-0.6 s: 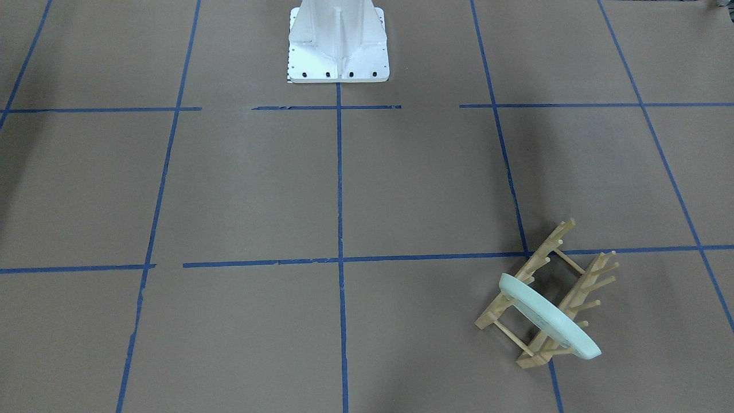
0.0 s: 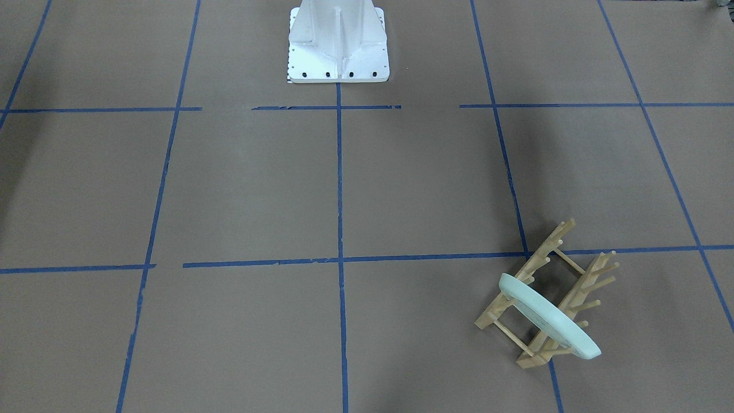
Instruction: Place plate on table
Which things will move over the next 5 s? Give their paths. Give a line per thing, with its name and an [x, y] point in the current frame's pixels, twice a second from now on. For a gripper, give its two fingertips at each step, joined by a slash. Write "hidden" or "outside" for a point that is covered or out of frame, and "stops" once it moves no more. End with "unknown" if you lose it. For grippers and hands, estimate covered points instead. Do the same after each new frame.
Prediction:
pale green plate: [549, 317] [549, 317] [549, 317] [549, 317] [549, 317] [549, 317] [549, 317] [549, 317] [544, 294] [538, 268] [484, 221]
robot's left gripper: outside outside outside [733, 198]/[710, 200] [632, 264]/[617, 278] [594, 302]/[596, 322] [584, 317]/[581, 339] [573, 329]/[570, 344] [567, 335]/[567, 336] [555, 282]/[556, 283] [441, 209]/[440, 209]

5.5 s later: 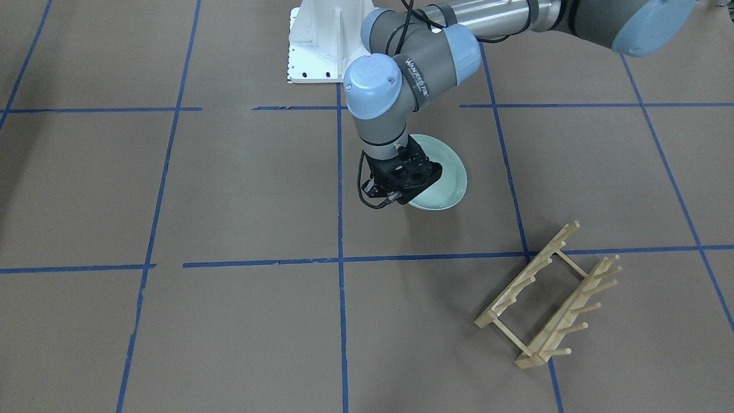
pale green plate: [427, 172] [427, 160] stops
robot's left gripper: [396, 194]/[395, 194] [394, 177]/[393, 178] [426, 180]/[402, 191] [560, 199]/[510, 210] outside/[701, 186] outside outside outside outside outside outside

